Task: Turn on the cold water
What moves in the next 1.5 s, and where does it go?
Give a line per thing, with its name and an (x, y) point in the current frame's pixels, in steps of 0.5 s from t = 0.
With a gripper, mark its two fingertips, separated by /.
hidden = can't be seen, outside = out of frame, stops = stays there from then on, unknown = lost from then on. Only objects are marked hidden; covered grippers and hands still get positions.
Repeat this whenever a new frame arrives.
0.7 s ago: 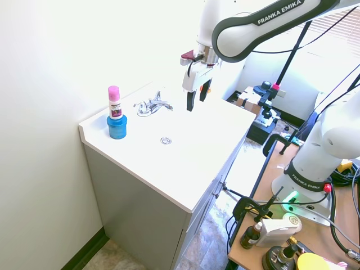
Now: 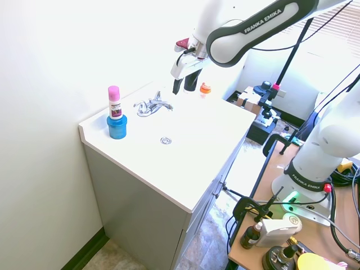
white robot gripper with black fingers: (175, 94)/(189, 85) (159, 81)/(174, 73) (158, 84)/(171, 75) (161, 88)/(174, 78)

